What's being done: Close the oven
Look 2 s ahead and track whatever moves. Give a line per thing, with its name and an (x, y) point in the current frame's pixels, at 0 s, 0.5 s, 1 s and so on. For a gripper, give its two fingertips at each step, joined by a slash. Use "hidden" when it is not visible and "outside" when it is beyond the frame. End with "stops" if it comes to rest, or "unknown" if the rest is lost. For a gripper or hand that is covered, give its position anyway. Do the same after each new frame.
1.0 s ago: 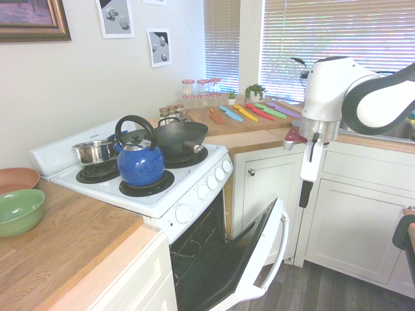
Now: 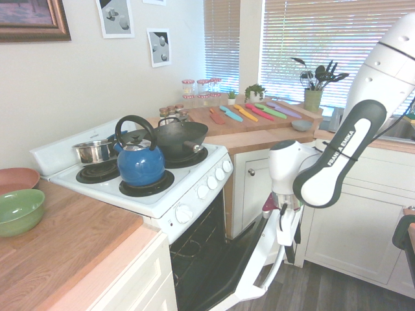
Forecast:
white oven door: (239, 264) (239, 264) (238, 264) (226, 270) (212, 267)
robot gripper: (291, 262)/(298, 244) (284, 282)/(285, 278) (270, 277)/(271, 273) (247, 272)/(249, 269) (220, 268)/(222, 265)

